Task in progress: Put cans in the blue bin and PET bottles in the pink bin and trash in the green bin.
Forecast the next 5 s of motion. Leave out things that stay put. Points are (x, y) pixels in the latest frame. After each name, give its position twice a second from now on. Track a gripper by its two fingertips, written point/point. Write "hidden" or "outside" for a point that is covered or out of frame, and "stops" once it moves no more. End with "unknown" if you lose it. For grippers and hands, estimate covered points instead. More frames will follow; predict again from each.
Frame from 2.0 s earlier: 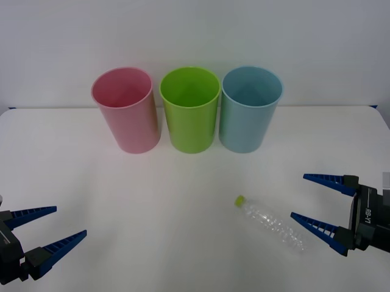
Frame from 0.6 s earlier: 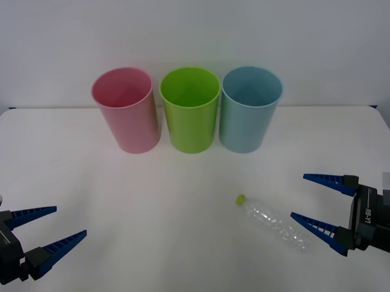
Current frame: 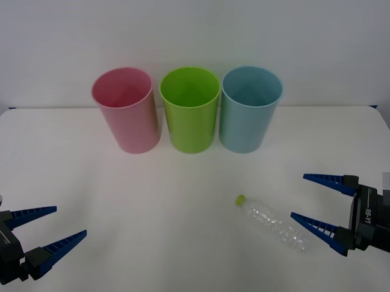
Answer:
robot's right gripper: (295, 214)/(305, 178) (297, 211)/(309, 175) (321, 216)/(333, 176) (322, 224)/(338, 185) (305, 228)/(324, 190) (301, 237)/(318, 199) (301, 244)/(319, 206) (292, 242)/(311, 207) (282, 241)/(302, 207) (276, 239)/(296, 207) (271, 239)/(291, 208)

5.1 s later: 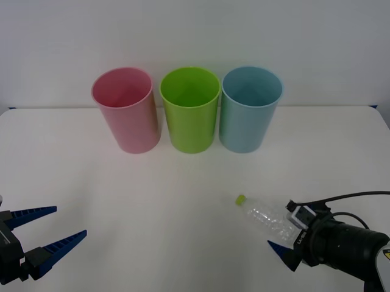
clear PET bottle with green cap: (274, 223) (274, 223) (275, 222) (271, 213) (264, 201) (266, 181) (259, 155) (227, 111) (192, 78) (156, 51) (119, 24)
robot's right gripper: (270, 240)/(290, 209) (271, 239)/(287, 213) (278, 227)/(281, 224) (275, 225)/(277, 223) (265, 211)/(267, 209) (267, 192)/(269, 190) (256, 168)/(257, 166) (221, 123)/(221, 123) (176, 78)/(177, 77) (137, 43)/(137, 43) (112, 32)/(113, 32)

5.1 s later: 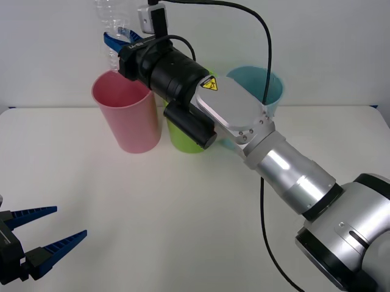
clear PET bottle with green cap: (115, 21) (109, 26) (104, 35) (111, 64) (120, 96) (123, 112) (126, 121) stops
robot's right gripper: (111, 32)/(111, 32) (110, 42)/(111, 42) (107, 52)/(107, 52) (100, 55)/(113, 49) (90, 59)/(122, 45) (88, 61)/(124, 43) (87, 48)/(125, 31) (139, 72)/(170, 49) (206, 122)/(229, 91) (255, 178)/(271, 143) (285, 213)/(298, 174)

